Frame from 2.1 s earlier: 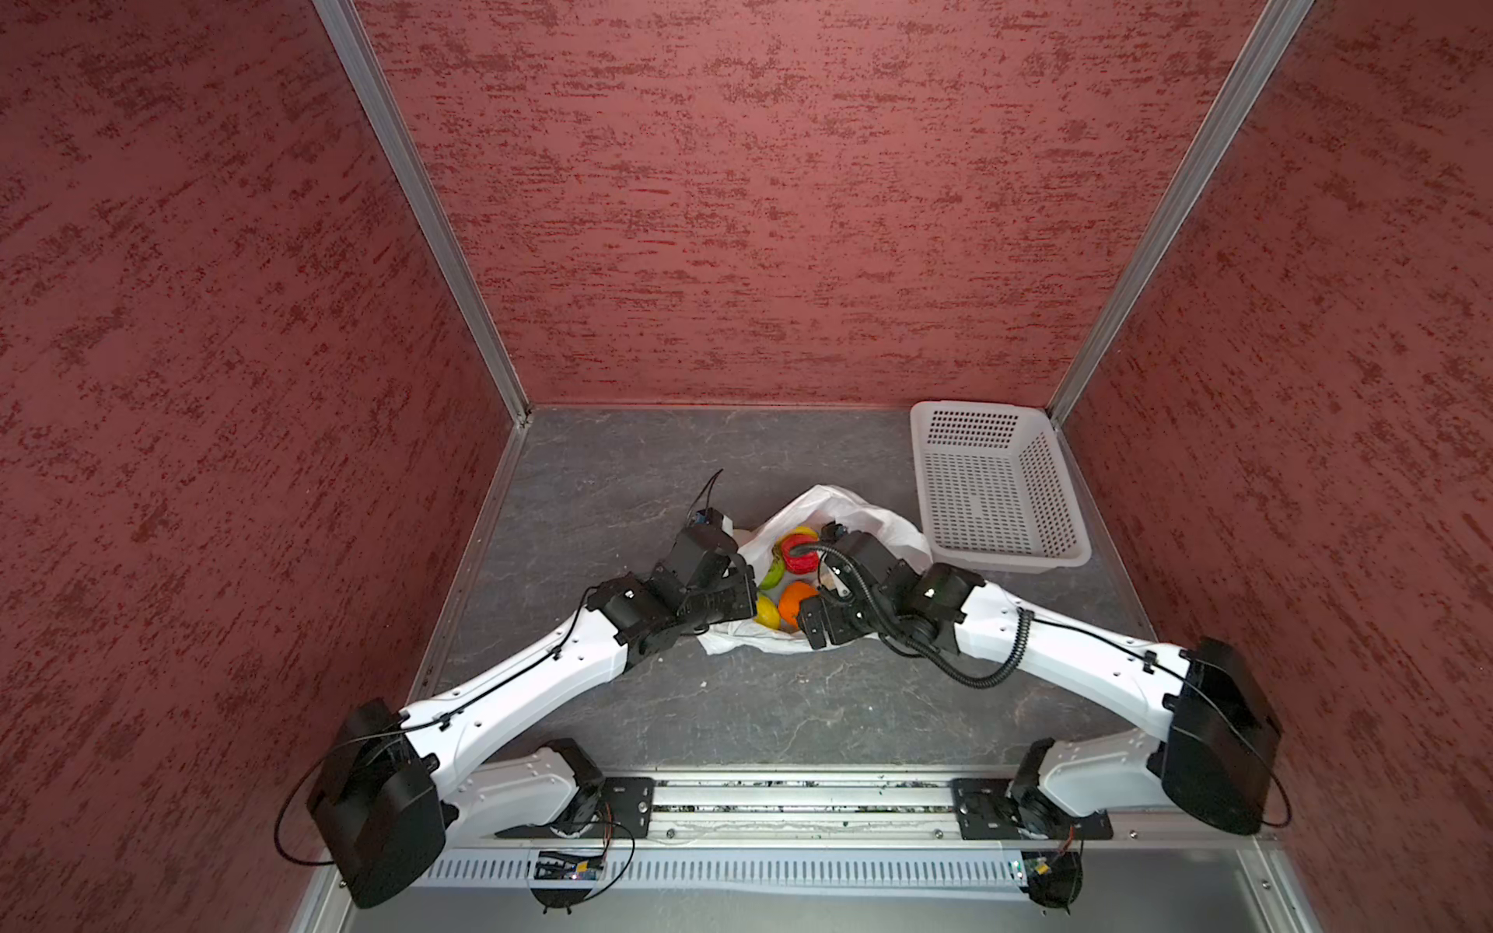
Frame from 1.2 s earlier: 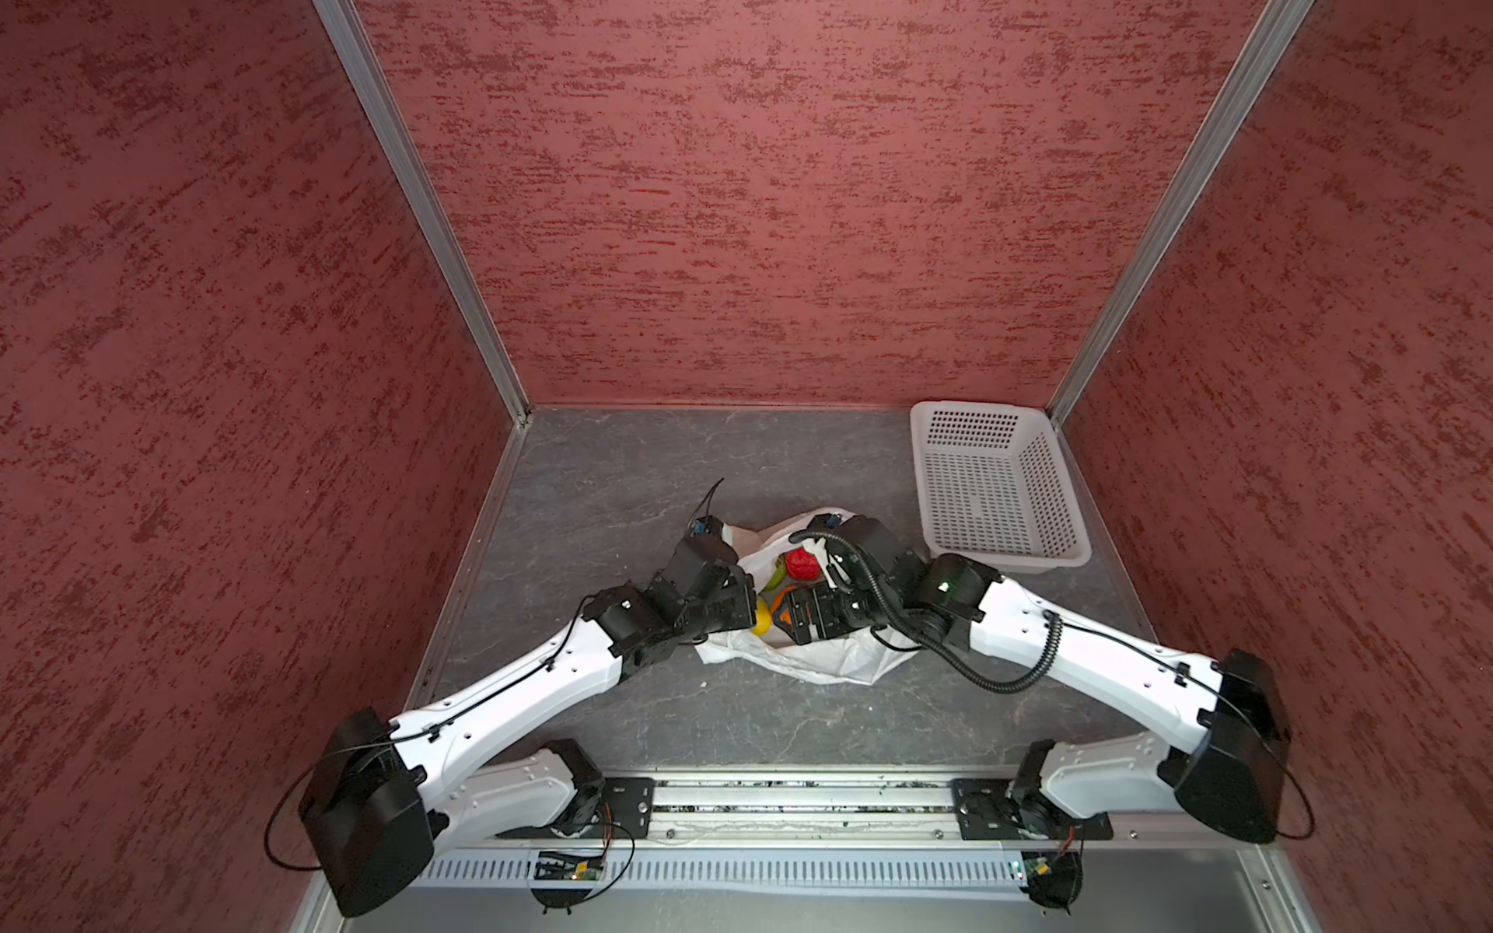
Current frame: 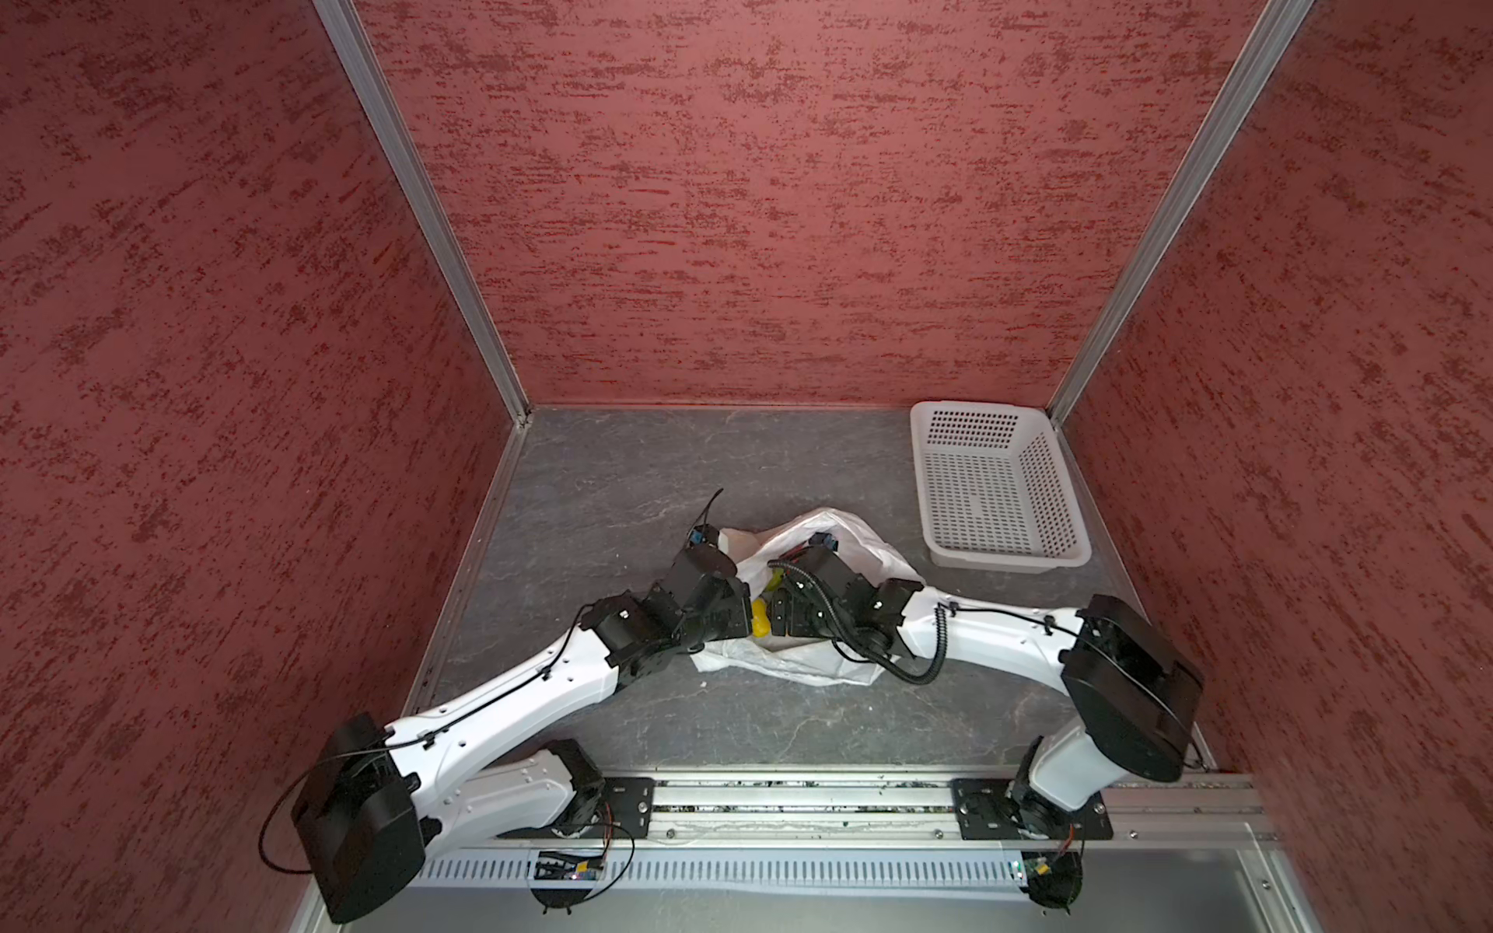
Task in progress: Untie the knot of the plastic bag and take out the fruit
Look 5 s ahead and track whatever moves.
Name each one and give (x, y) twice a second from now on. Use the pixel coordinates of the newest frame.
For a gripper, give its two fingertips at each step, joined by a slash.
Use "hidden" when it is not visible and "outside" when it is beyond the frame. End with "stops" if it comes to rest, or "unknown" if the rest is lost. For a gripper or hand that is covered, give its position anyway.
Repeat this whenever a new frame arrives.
orange: hidden hidden (781, 611) hidden hidden (784, 612) (787, 611) (798, 609) (821, 609) (921, 529) (984, 504)
robot's right gripper: (768, 612)/(816, 615) (773, 624)/(814, 625) (775, 628)/(800, 627) (773, 630)/(809, 626) (766, 602)/(815, 612) (768, 598)/(813, 614) (771, 593)/(797, 601) (770, 584)/(801, 592) (805, 587)/(836, 596) (911, 508)/(939, 526) (972, 485)/(998, 506)

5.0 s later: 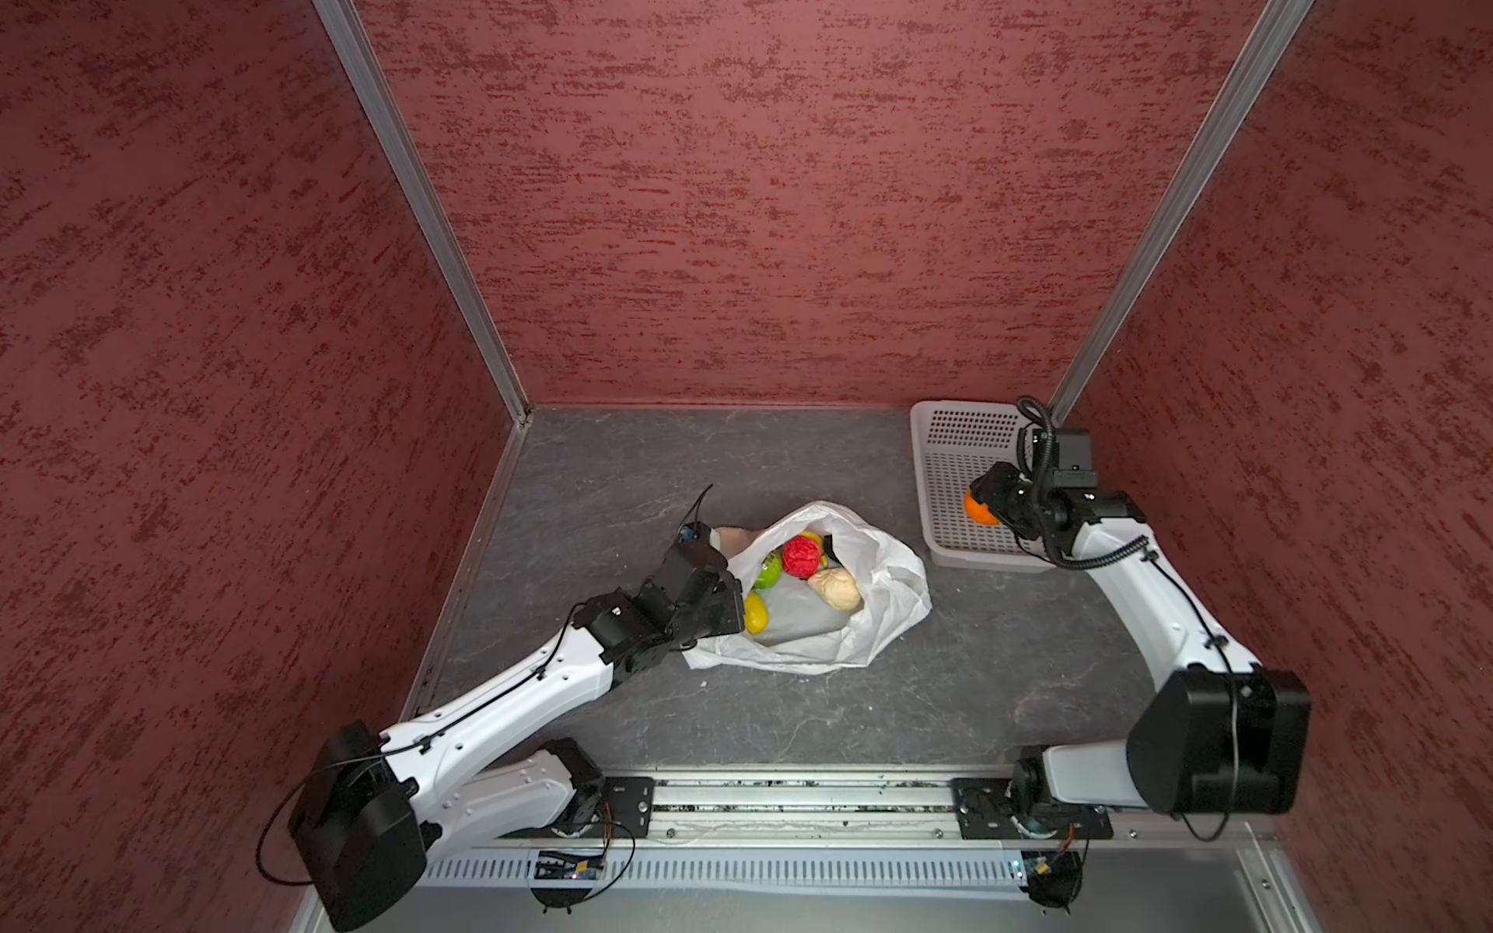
orange: (984, 504) (969, 512) (961, 525) (959, 529) hidden (959, 529) stops
robot's right gripper: (972, 485)/(998, 506) (956, 498)/(982, 513) (946, 506)/(988, 528) (941, 480)/(986, 505) (871, 527)/(920, 536) (799, 605)/(852, 591) (795, 635)/(840, 608) (803, 584)/(848, 562) (792, 576)/(835, 559) (790, 574)/(836, 559) (803, 589)/(850, 575)

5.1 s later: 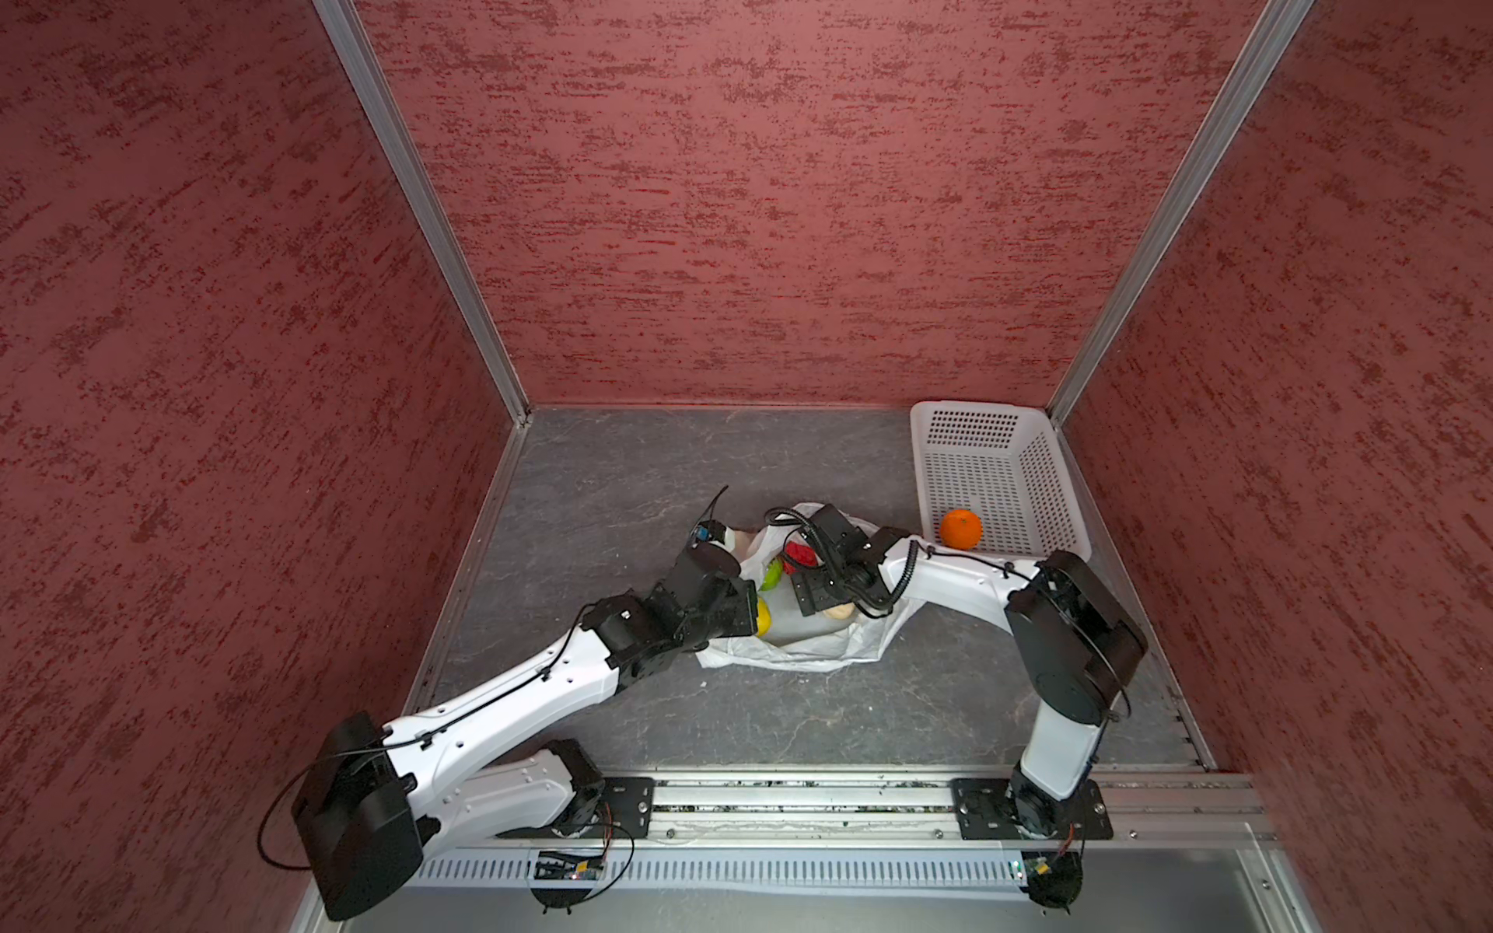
beige round fruit: (835, 602) (829, 607) (821, 616) (819, 595) (887, 533) (977, 488) (994, 515) (997, 529) (998, 527) hidden (998, 527)
robot's right gripper: (802, 597)/(849, 582) (809, 599)/(837, 591) (793, 606)/(822, 597) (804, 606)/(834, 597) (879, 495)/(911, 497) (957, 475)/(986, 484) (984, 503)/(1014, 510) (979, 511)/(1023, 520) (977, 474)/(1024, 486) (860, 518)/(904, 518) (802, 596)/(848, 586)

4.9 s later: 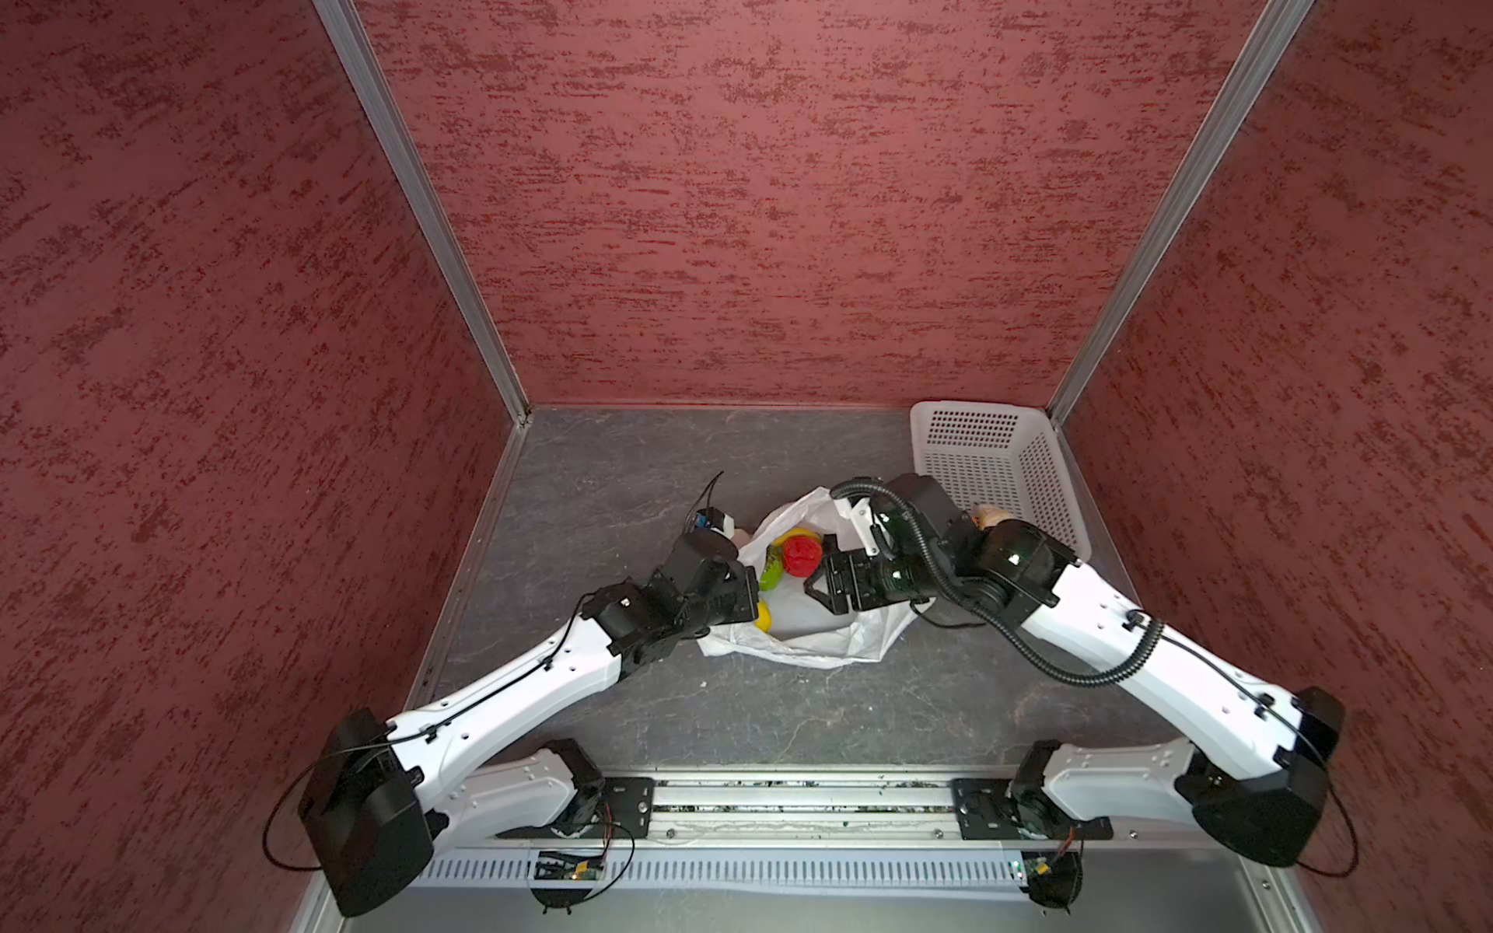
red fruit: (800, 555) (800, 555) (800, 560) hidden (798, 557) hidden hidden hidden (800, 560) (844, 536) (987, 476)
robot's right gripper: (807, 587)/(852, 578) (785, 598)/(830, 588) (784, 620)/(826, 610) (765, 583)/(807, 585) (792, 546)/(833, 560) (781, 536)/(822, 552) (791, 546)/(820, 557) (790, 541)/(820, 551) (780, 554)/(812, 561) (836, 523)/(868, 533) (977, 454)/(1008, 475)

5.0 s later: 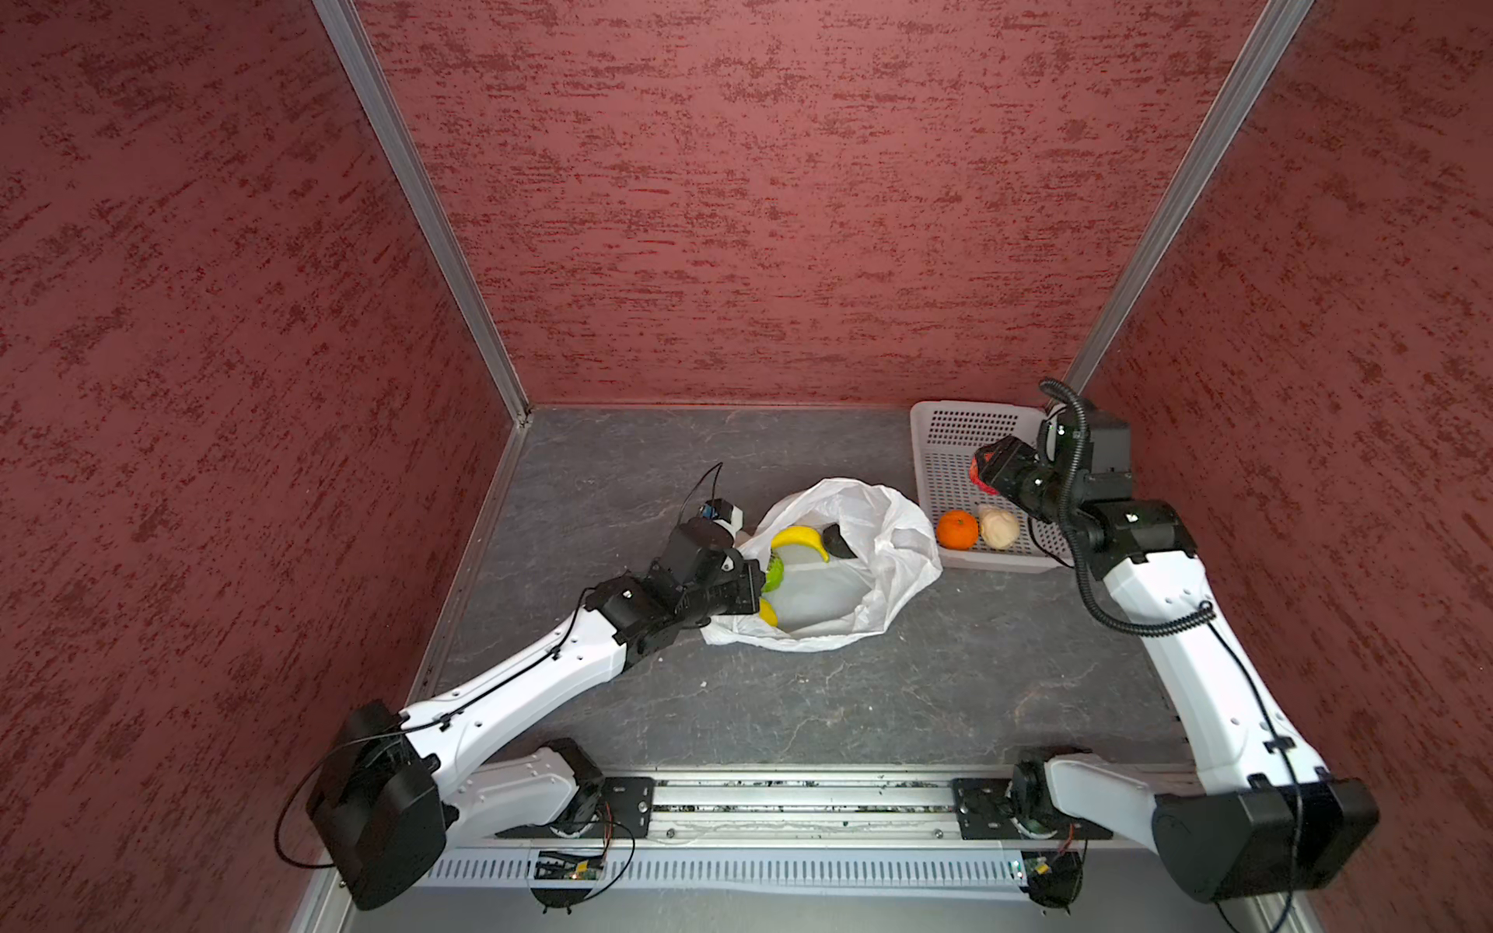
white plastic bag: (826, 567) (826, 566) (826, 564) (826, 562) (825, 561) (822, 561) (819, 564) (813, 589) stops
robot's right gripper: (977, 454)/(1008, 475) (969, 475)/(997, 493) (959, 478)/(988, 494) (958, 473)/(995, 491) (930, 459)/(970, 472) (853, 503)/(895, 505) (786, 572)/(828, 566) (782, 647)/(821, 635) (762, 613)/(808, 609) (743, 575)/(791, 584) (741, 562)/(778, 573)

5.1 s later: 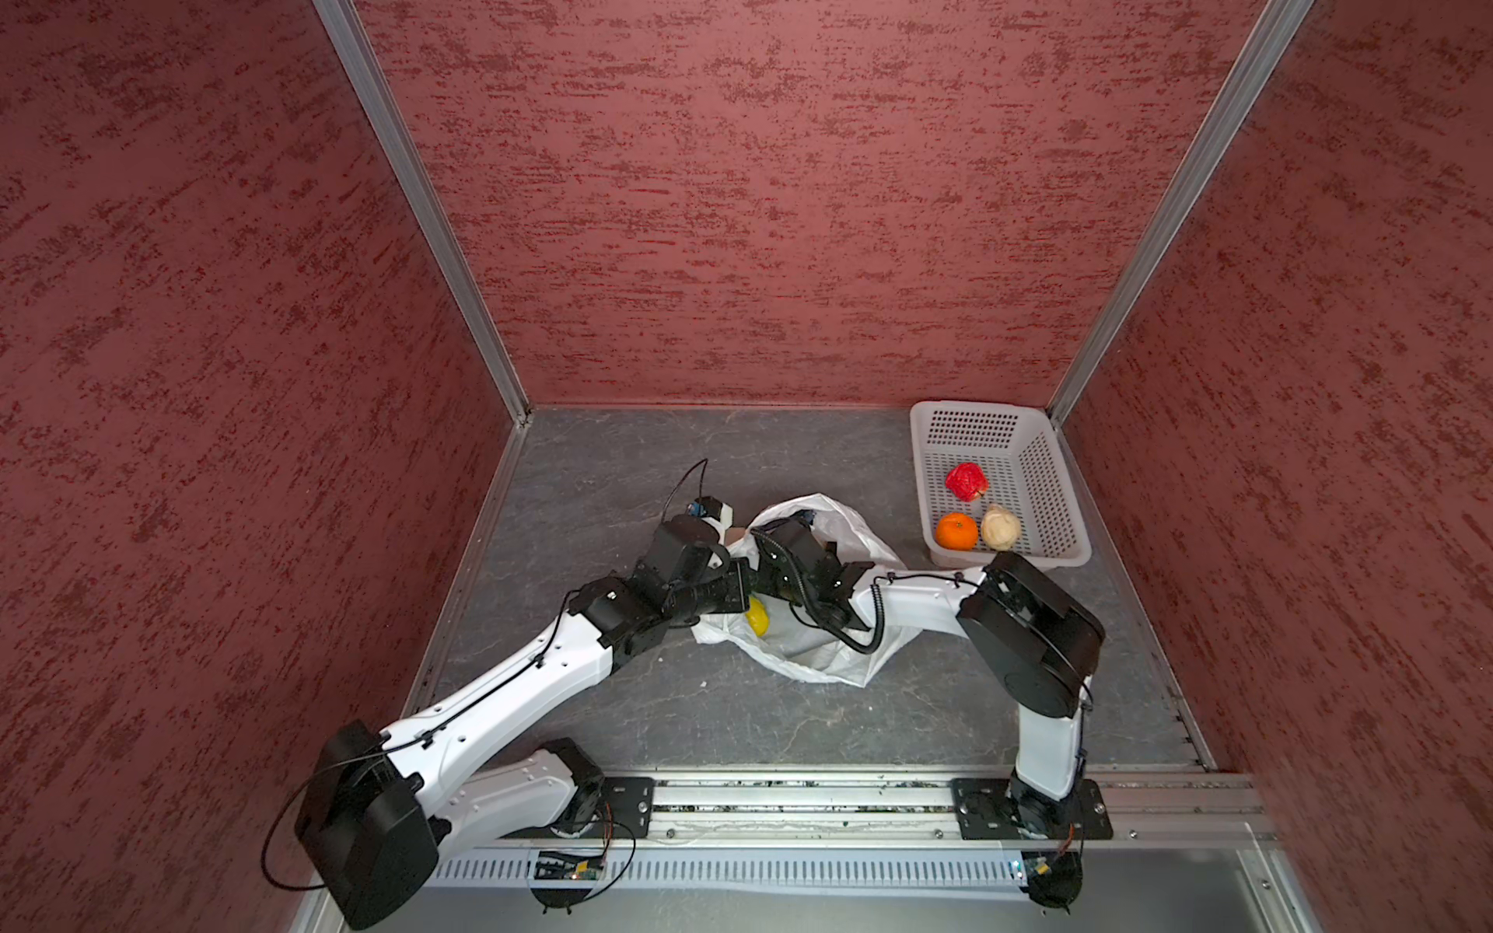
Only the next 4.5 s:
green fruit: hidden (777, 574) (807, 562) (863, 536) (954, 490) (960, 483) (953, 487) (959, 497) (952, 499) hidden
robot's right gripper: (744, 562)/(776, 572) (761, 567)/(796, 578) (782, 572)/(818, 580) (856, 510)/(890, 527) (961, 460)/(993, 485) (946, 463)/(976, 486) (942, 467)/(975, 490) (939, 464)/(979, 491) (924, 458)/(968, 480) (842, 522)/(889, 530)

